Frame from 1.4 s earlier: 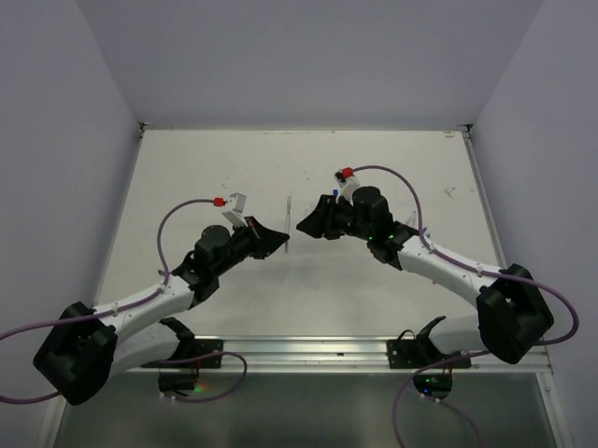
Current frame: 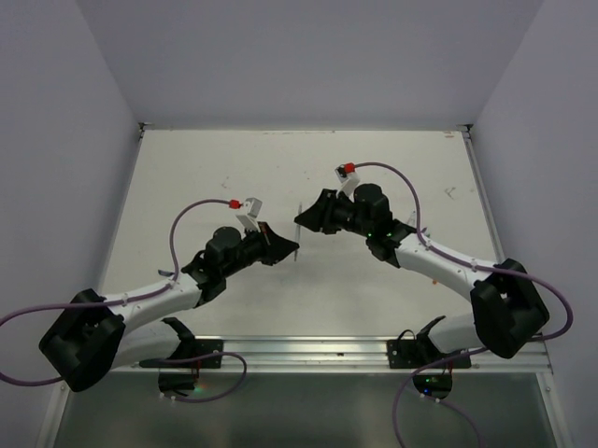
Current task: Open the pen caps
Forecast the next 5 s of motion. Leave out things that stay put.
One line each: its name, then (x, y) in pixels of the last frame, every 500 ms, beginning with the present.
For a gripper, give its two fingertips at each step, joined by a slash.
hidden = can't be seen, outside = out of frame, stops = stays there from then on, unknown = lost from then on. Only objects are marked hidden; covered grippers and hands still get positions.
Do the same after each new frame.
white pen: (298, 231) (302, 231) (307, 231) (310, 230) (311, 229) (328, 214) (357, 190) (372, 231) (378, 248) (382, 250) (387, 251)
robot's left gripper: (297, 244)/(297, 244) (302, 242)/(302, 242) (291, 243)/(301, 245) (300, 251)/(308, 254) (309, 255)/(310, 255) (311, 254)/(311, 254) (295, 254)/(295, 254) (290, 232)/(290, 232) (300, 223)/(300, 223) (300, 220)/(304, 219) (288, 220)/(304, 218)
robot's right gripper: (296, 219)/(302, 218) (296, 221)/(297, 221) (302, 221)/(304, 221) (304, 221)/(305, 221) (304, 219)/(306, 219) (325, 196)/(327, 197) (356, 178)/(359, 179) (370, 222)/(373, 223) (376, 235)/(379, 236) (380, 236)/(386, 237) (377, 230)/(393, 232)

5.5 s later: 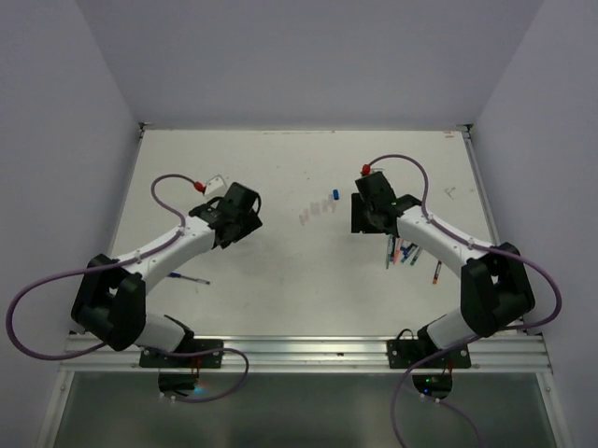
blue ballpoint pen: (187, 278) (187, 278) (187, 278) (187, 275) (239, 234) (294, 233) (310, 227) (312, 233) (309, 251) (302, 250) (302, 251)
clear pen cap with blue clip: (166, 273) hidden hidden hidden (249, 203) (297, 211) (313, 204) (314, 209) (304, 226) (299, 224) (298, 225)
robot's left gripper: (231, 237)/(252, 224) (194, 280)/(211, 263) (191, 284)/(202, 272) (198, 271)/(198, 271) (236, 237)/(236, 237) (293, 247)/(293, 247) (308, 240)/(308, 240) (296, 230)/(311, 232) (292, 211)/(304, 216) (303, 222)/(307, 226) (303, 222)/(308, 227)
robot's right gripper: (357, 227)/(373, 227) (351, 234)/(367, 233) (349, 234)/(365, 233) (349, 233)/(365, 232) (328, 234)/(343, 233) (304, 221)/(314, 222) (305, 222)/(309, 222) (311, 228)/(312, 228) (303, 247)/(304, 246) (296, 245)/(296, 244) (295, 246)/(296, 245)

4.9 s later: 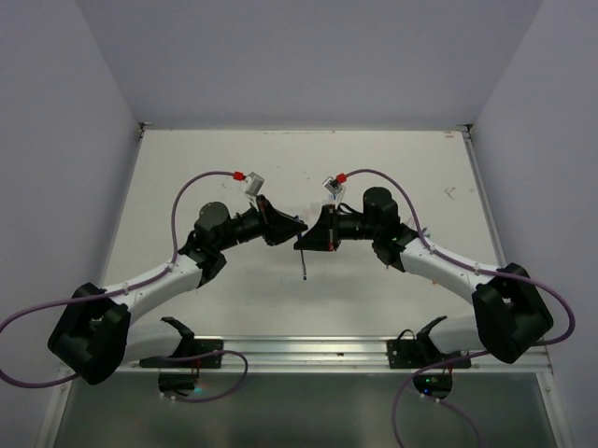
blue ballpoint pen: (302, 250) (304, 254) (303, 254) (303, 252) (307, 244) (321, 253) (358, 250) (369, 251) (379, 252) (384, 252) (384, 253)
clear pen cap with blue clip: (298, 224) (300, 227) (299, 227) (298, 225) (296, 220) (283, 202) (281, 208) (288, 216) (295, 224) (303, 226) (305, 226)
robot's left gripper: (304, 223)/(307, 226) (304, 220)/(308, 224) (304, 221)/(306, 222) (304, 223)/(305, 224) (299, 214)/(301, 213) (283, 190)/(286, 189) (281, 207)/(284, 206) (294, 224)/(297, 223) (300, 226)/(302, 226) (292, 219)/(306, 217) (279, 221)/(305, 217)
robot's right gripper: (295, 245)/(295, 245) (297, 248)/(297, 248) (297, 249)/(297, 249) (295, 248)/(296, 247) (301, 238)/(302, 237) (312, 251)/(313, 251) (359, 243)/(361, 243) (376, 246)/(377, 246) (377, 243)/(382, 243) (373, 242)/(385, 241) (368, 230)/(402, 232)

